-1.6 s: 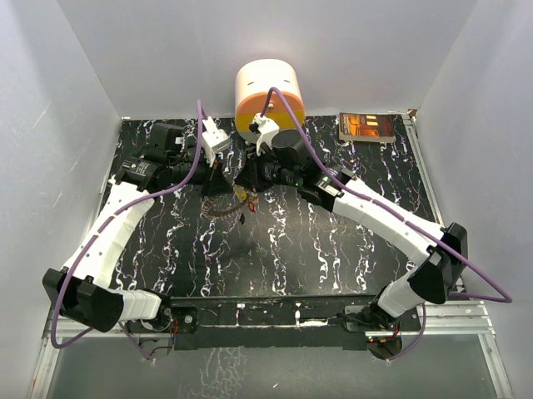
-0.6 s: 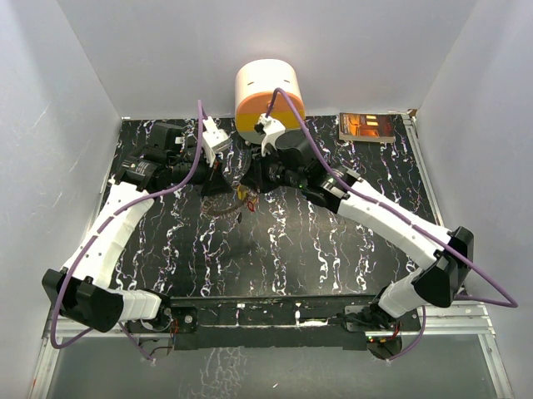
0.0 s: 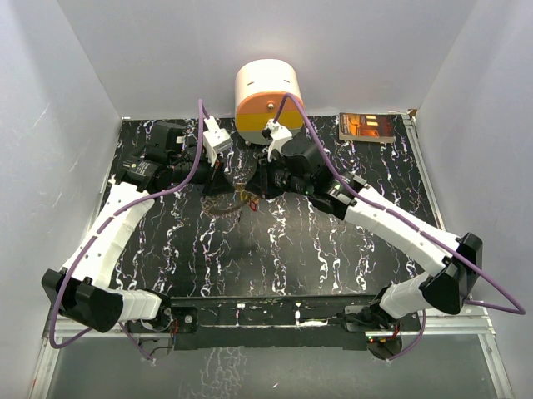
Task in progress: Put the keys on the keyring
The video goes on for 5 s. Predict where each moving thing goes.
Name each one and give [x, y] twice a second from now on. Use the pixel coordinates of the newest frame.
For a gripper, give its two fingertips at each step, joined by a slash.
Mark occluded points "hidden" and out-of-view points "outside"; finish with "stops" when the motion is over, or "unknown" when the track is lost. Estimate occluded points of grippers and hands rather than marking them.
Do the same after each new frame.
large metal keyring: [227, 199] [227, 198] [227, 198] [228, 199] [232, 203] [232, 205] stops
yellow-tagged key: [243, 195] [243, 195] [243, 195] [244, 198] [247, 201] [242, 204] [245, 201] [247, 201] [246, 201] [246, 203] [247, 206]
red-tagged key: [253, 205] [253, 205] [252, 204] [254, 206] [259, 211] [260, 213] [259, 212] [260, 212] [261, 214] stops
black-tagged key: [239, 216] [241, 215] [243, 214] [244, 216] [250, 221] [251, 223] [247, 224] [249, 223] [253, 223] [250, 225] [250, 227]
robot's right gripper: [246, 186]/[248, 186] [246, 188]/[247, 188] [244, 191]/[247, 191] [250, 188]/[254, 186] [242, 189]/[248, 184] [241, 191]/[246, 184] [240, 189]/[245, 184] [245, 181]/[250, 175] [241, 184]/[246, 178] [239, 189]/[243, 185] [240, 188]/[242, 186]

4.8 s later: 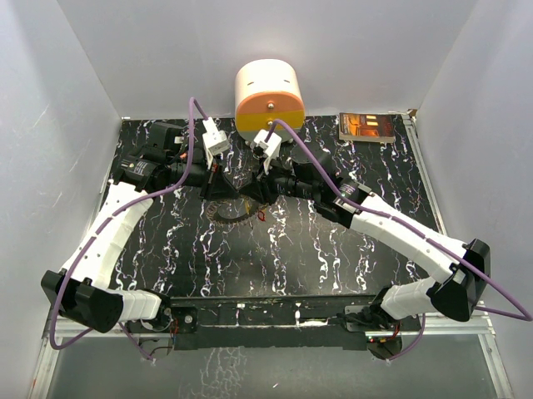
large metal keyring: [233, 207] [233, 211] [232, 215] [232, 217] [232, 217] [233, 217] [233, 216] [233, 216] [231, 217] stops
black-tagged key: [251, 226] [250, 229] [249, 231] [249, 233] [249, 233] [250, 233] [249, 233] [249, 233] [248, 234] [247, 234] [243, 235]
robot's right gripper: [240, 188]/[242, 185] [241, 190]/[242, 189] [245, 194]/[246, 193] [245, 198]/[247, 195] [243, 203]/[245, 200] [243, 198]/[247, 194] [242, 199]/[247, 195] [240, 199]/[244, 196] [241, 199]/[243, 197] stops

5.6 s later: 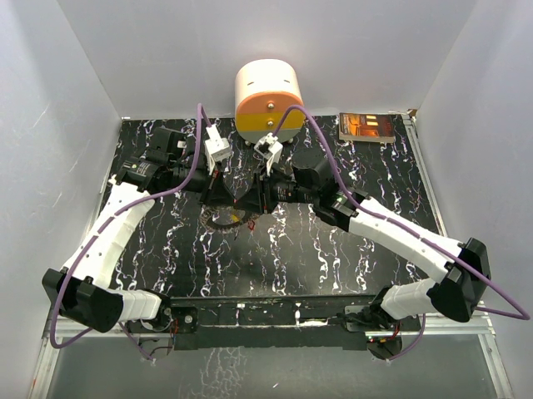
robot's right gripper: [233, 205]/[236, 203] [234, 210]/[236, 208] [238, 202]/[242, 198] [243, 202]/[249, 197] [240, 199]/[247, 194] [241, 198]/[244, 196] [239, 199]/[242, 197] [234, 198]/[237, 196] [233, 200]/[236, 198] [235, 202]/[238, 200] [236, 203]/[240, 201]

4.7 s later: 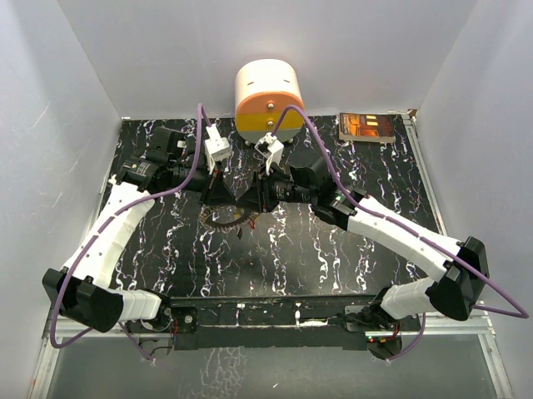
large metal keyring: [226, 214] [227, 212] [227, 211] [227, 211] [227, 212] [227, 212] [227, 212] [227, 213] [253, 217] [253, 214] [252, 211]
yellow-tagged key: [238, 214] [242, 213] [243, 213] [242, 213] [243, 213] [243, 212] [242, 211] [239, 214] [252, 211] [256, 209] [259, 207]
red-tagged key: [252, 224] [253, 221] [254, 220] [254, 220] [254, 221] [253, 221] [252, 222] [253, 222] [278, 212] [274, 218] [268, 226]
black-tagged key: [240, 233] [241, 231] [242, 231] [242, 231] [243, 231] [242, 231] [240, 232] [241, 232] [274, 225] [264, 226] [252, 228]
robot's left gripper: [237, 201]/[237, 201] [237, 200]/[238, 200] [238, 199]/[238, 199] [238, 199]/[238, 199] [237, 199]/[238, 200] [237, 199]/[238, 200] [237, 200]/[237, 200] [237, 199]/[237, 200] [236, 196]/[237, 200] [247, 200]/[248, 203] [254, 205]/[255, 207]
robot's right gripper: [236, 203]/[238, 201] [236, 204]/[241, 201] [237, 203]/[241, 200] [237, 202]/[241, 199] [237, 201]/[241, 198] [237, 198]/[241, 196] [238, 198]/[239, 196] [238, 197]/[239, 196] [252, 197]/[254, 197] [265, 198]/[267, 199] [263, 197]/[264, 198]

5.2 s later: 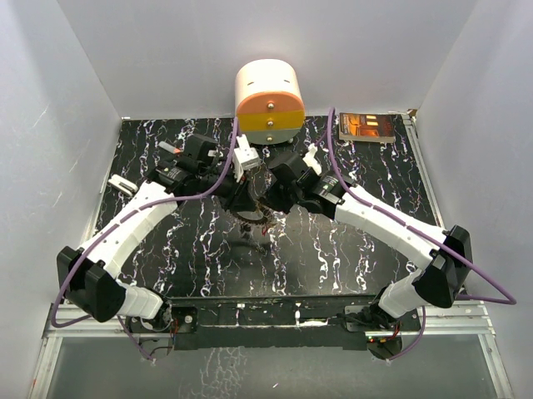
yellow-tagged key: [261, 206] [259, 205] [256, 204] [254, 203] [254, 202] [253, 202] [249, 204] stops
red-tagged key: [266, 229] [265, 232] [264, 235] [261, 236] [256, 238] [260, 237] [268, 224] [267, 225] [263, 232] stops
black-tagged key: [246, 229] [251, 233] [256, 237] [254, 236] [258, 237] [259, 239] [258, 231] [257, 230] [257, 235] stops
robot's left gripper: [255, 207]/[256, 209] [256, 209]/[257, 210] [253, 207]/[254, 209] [251, 204]/[253, 208] [251, 204]/[252, 204] [248, 200]/[249, 202] [240, 192]/[244, 201] [239, 189]/[244, 198] [242, 192]/[247, 200] [245, 195]/[246, 197] [245, 200]/[246, 203]
robot's right gripper: [260, 198]/[262, 199] [258, 199]/[260, 200] [257, 197]/[258, 199] [256, 197]/[257, 198] [255, 196]/[257, 198] [255, 197]/[256, 198] [252, 194]/[253, 195] stops

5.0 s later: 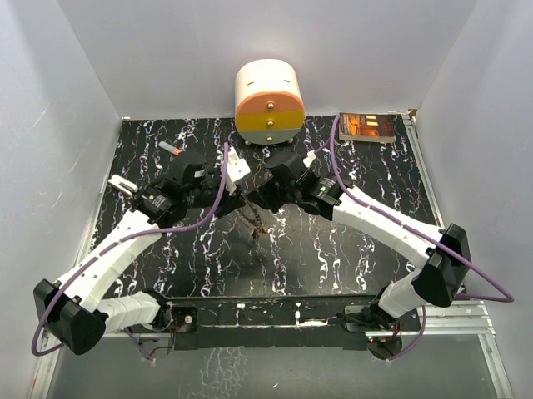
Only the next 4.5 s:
yellow-tagged key: [247, 204] [245, 201] [244, 199] [244, 200] [242, 199] [241, 199] stops
red-tagged key: [260, 232] [267, 224] [264, 221] [261, 226] [252, 232] [248, 232] [244, 231] [244, 231] [248, 230] [252, 229]
robot's left gripper: [245, 200]/[246, 203] [242, 201]/[243, 202] [241, 200]/[241, 201] [240, 198]/[243, 203] [239, 197]/[242, 203] [238, 194]/[242, 200] [239, 194]/[240, 195] [239, 196]/[239, 196] stops

